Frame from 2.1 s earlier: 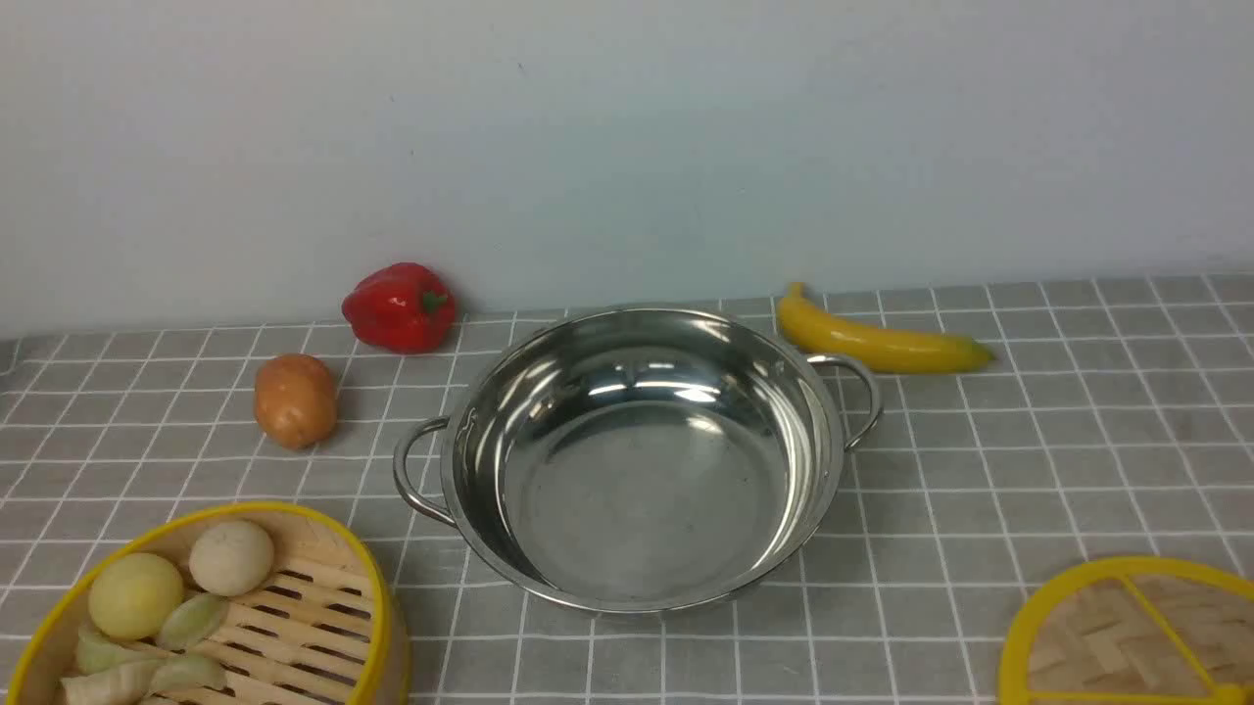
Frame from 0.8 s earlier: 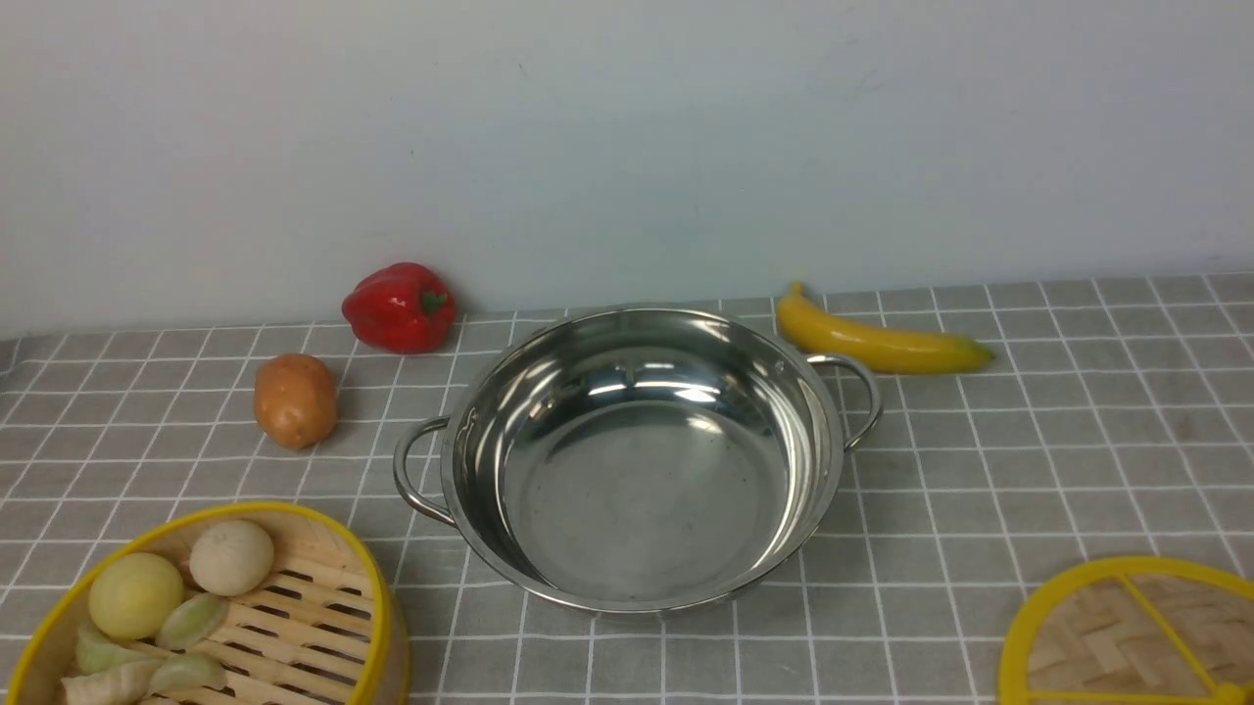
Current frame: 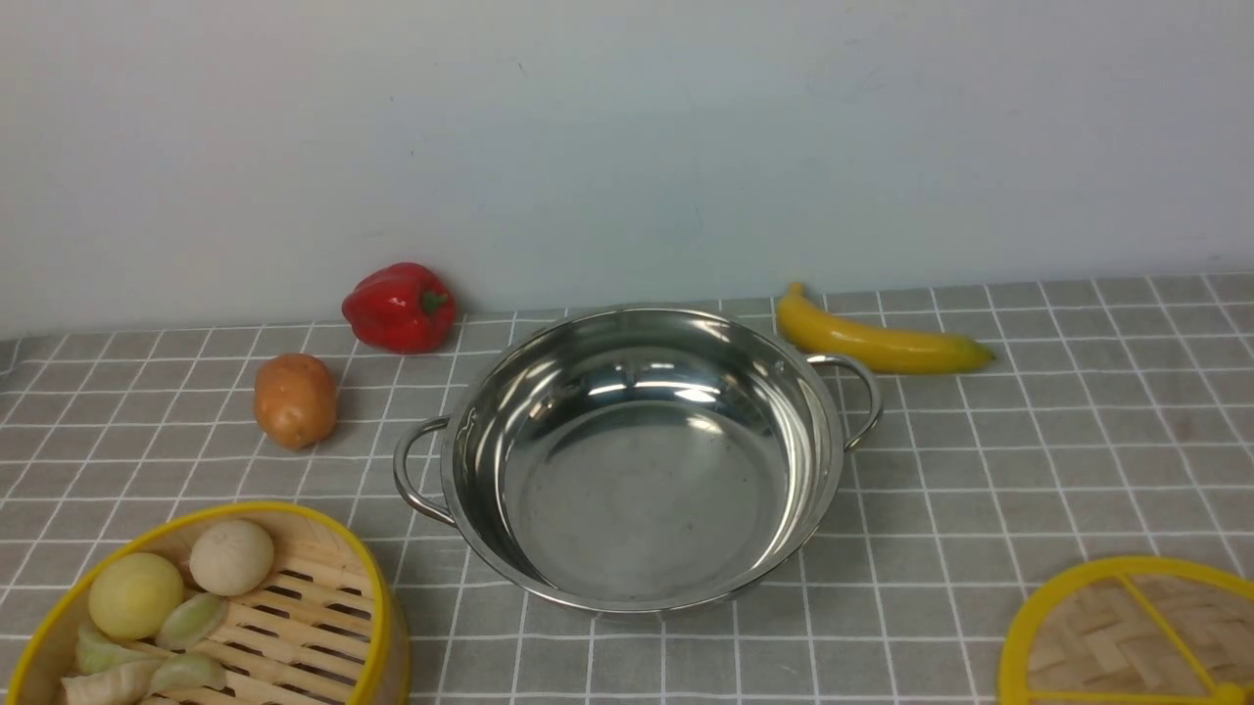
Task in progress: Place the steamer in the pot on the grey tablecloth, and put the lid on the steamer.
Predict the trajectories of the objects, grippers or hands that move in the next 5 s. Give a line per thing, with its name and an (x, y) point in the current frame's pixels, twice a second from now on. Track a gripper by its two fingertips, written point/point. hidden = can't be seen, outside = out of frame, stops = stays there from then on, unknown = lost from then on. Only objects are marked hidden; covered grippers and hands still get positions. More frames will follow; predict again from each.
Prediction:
robot's left gripper: outside (54, 672)/(110, 677) outside/(15, 609) outside (91, 668)/(145, 686) outside (345, 658)/(375, 669) (268, 657)/(314, 673) (258, 653)/(321, 662) (306, 674)/(364, 680) (356, 645)/(411, 658)

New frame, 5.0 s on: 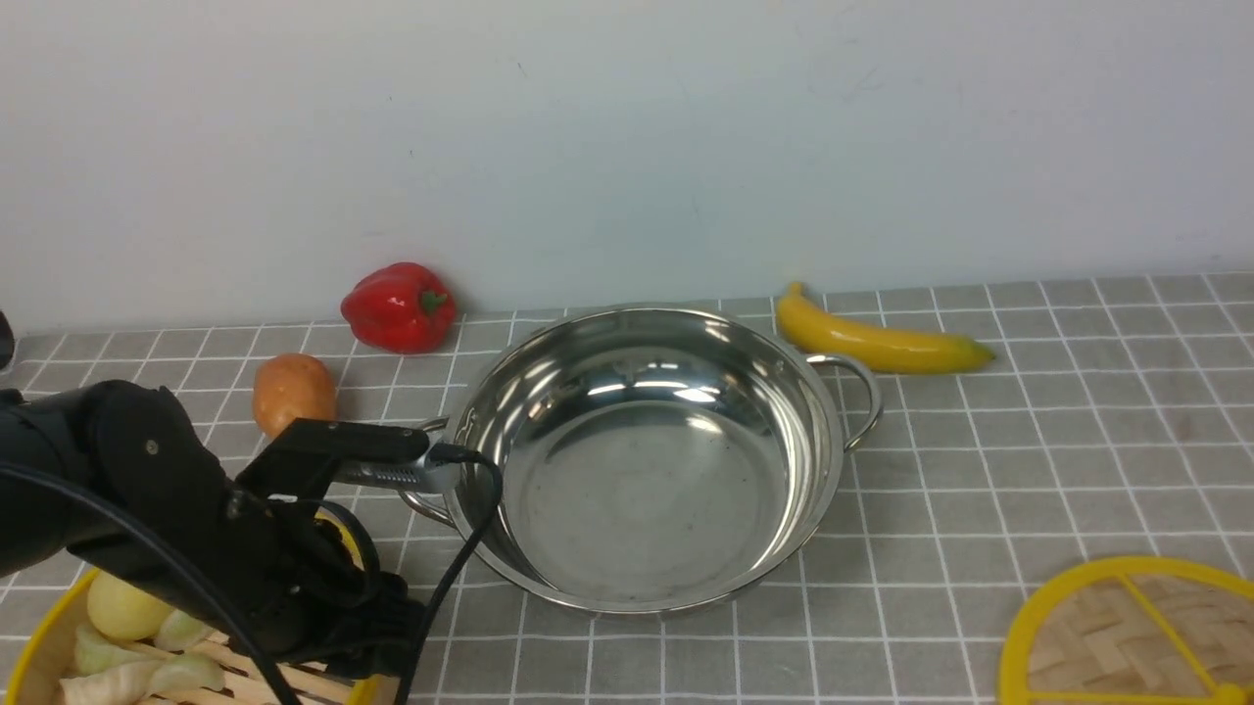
yellow-rimmed bamboo steamer with food: (208, 660) (208, 660) (208, 660) (208, 660) (204, 658) (200, 655) (185, 639) (138, 571) (92, 503) (237, 381) (372, 376)
robot's left gripper: (357, 645)/(412, 658) (360, 642)/(401, 649) (357, 635)/(402, 643) (363, 676)/(406, 683) (368, 686)/(400, 692) outside outside (280, 700)/(284, 701) (206, 552)/(211, 554) (341, 439)/(345, 442) (621, 408)/(624, 412)

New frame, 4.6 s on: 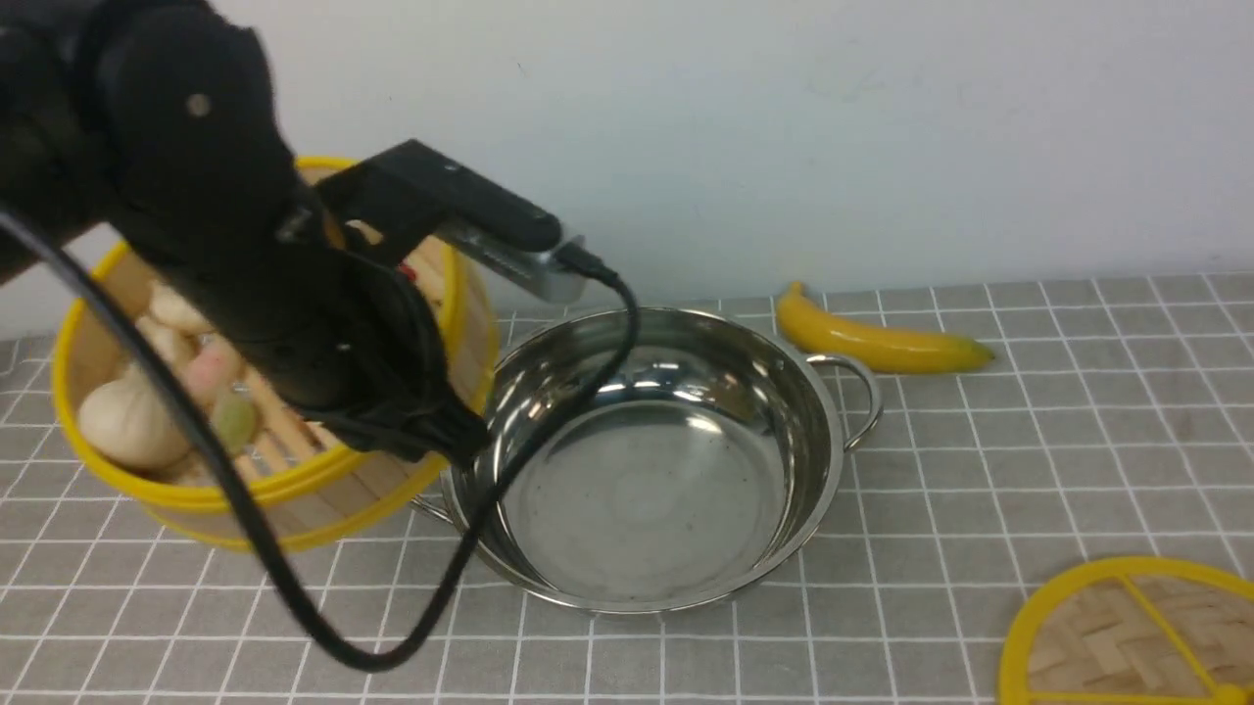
yellow-rimmed bamboo steamer with food: (276, 354) (396, 381) (515, 408) (635, 435) (645, 447) (652, 457) stops
robot's left gripper: (400, 432)/(404, 435) (658, 419)/(661, 423) (692, 481)/(694, 485) (709, 515)/(711, 519) (728, 538)/(731, 542) (735, 538)/(737, 542) (728, 516)/(750, 547) (711, 435)/(748, 487) (747, 174)/(797, 207) (745, 123)/(774, 138) outside/(614, 6)

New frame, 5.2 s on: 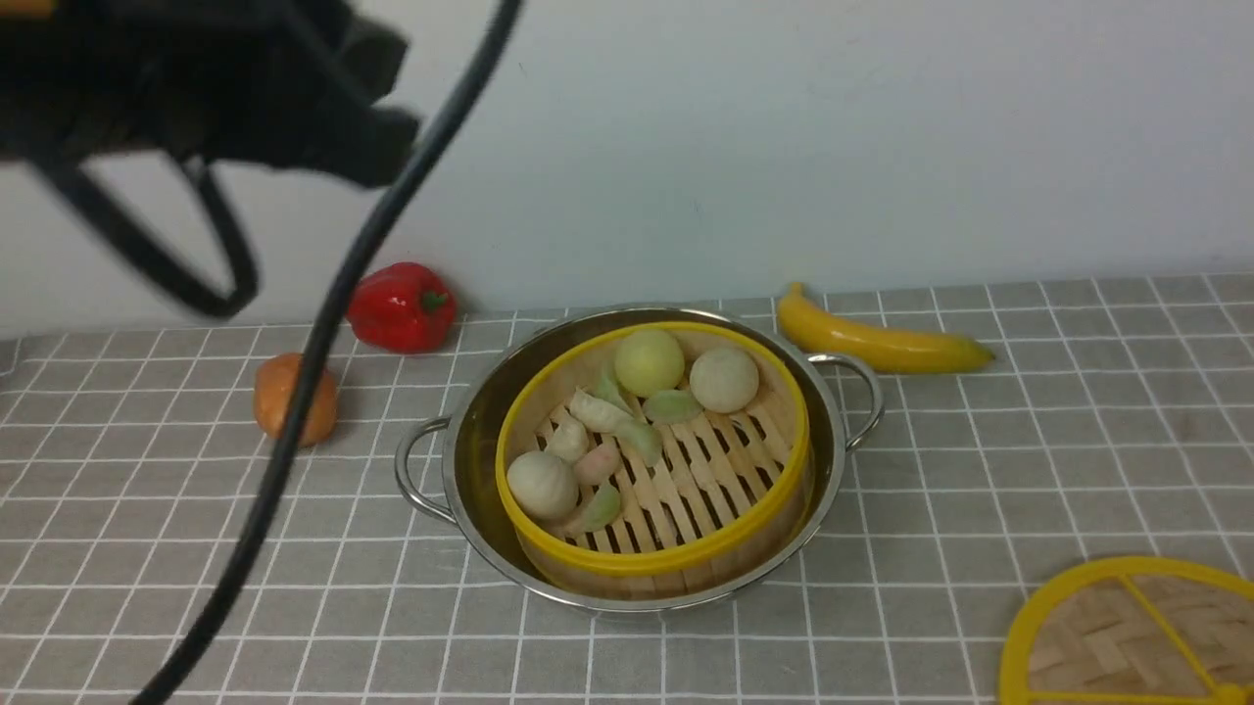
robot's left gripper: (327, 31)/(370, 53) (78, 606)/(126, 611) outside outside stops
robot's right gripper: outside outside outside outside outside outside outside outside outside outside (1229, 692)/outside

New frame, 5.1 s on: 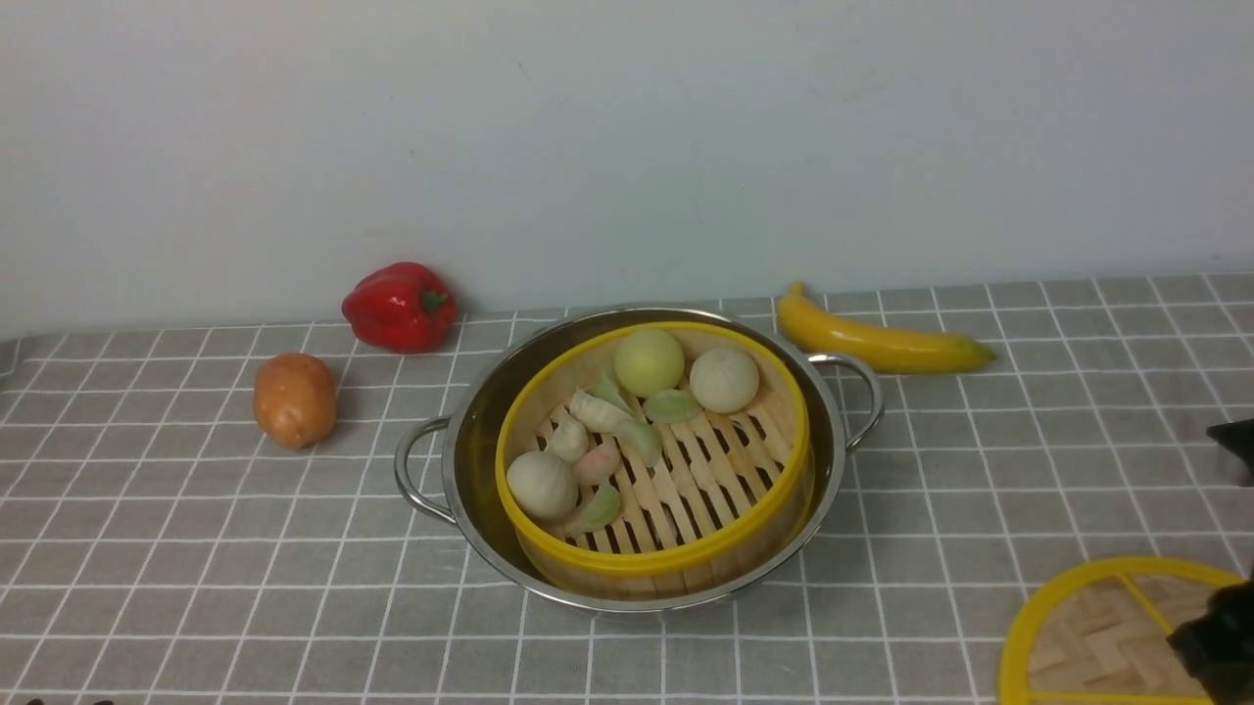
yellow-rimmed woven bamboo lid: (1195, 697) (1210, 643) (1225, 589) (1082, 478) (833, 328) (748, 324) (704, 356) (659, 389) (652, 401) (662, 433) (654, 433)
robot's right gripper: (1220, 692)/outside outside (1223, 655)/(1251, 650) (1171, 372)/(1197, 366) (837, 267)/(855, 250) (658, 320)/(672, 302) (655, 341)/(668, 323) (653, 357)/(667, 339) (653, 366)/(666, 348) (653, 395)/(665, 377) (642, 389)/(650, 369)

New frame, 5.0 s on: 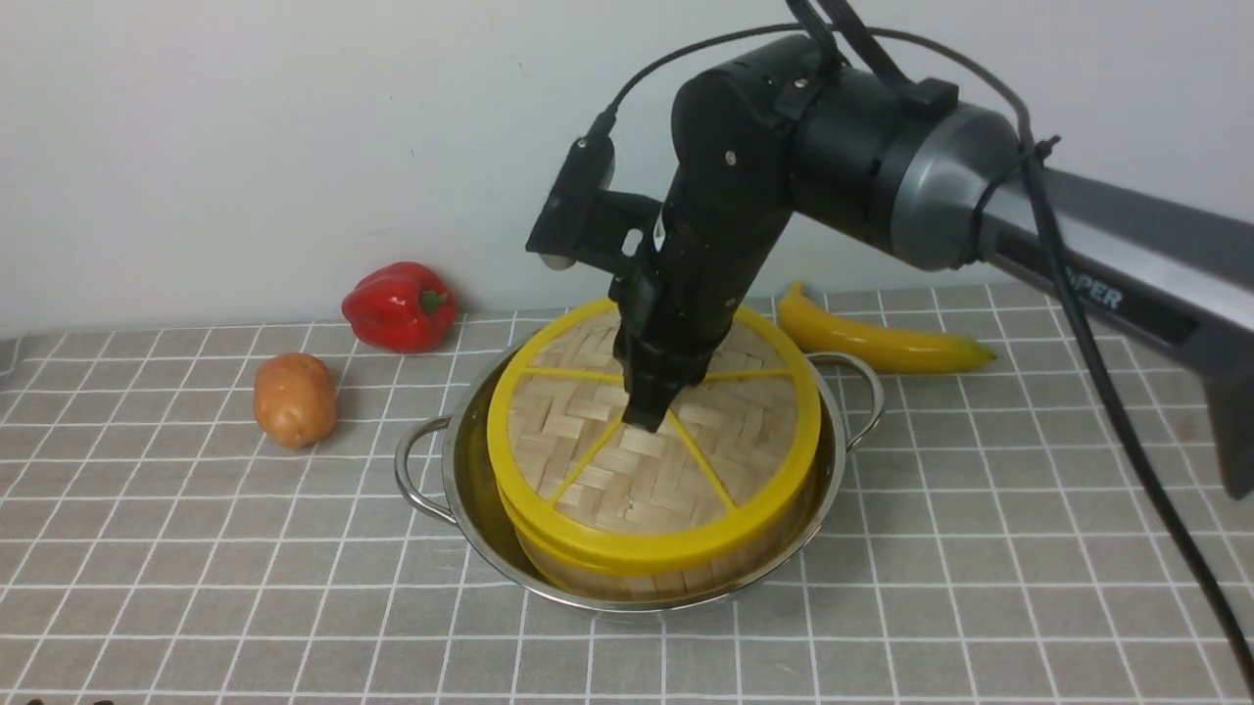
robot's right gripper: (642, 389)/(650, 369) (633, 386)/(640, 365) (630, 397)/(637, 377) (614, 397)/(637, 330) (652, 37)/(682, 8) outside (797, 27)/(801, 25) outside outside outside outside

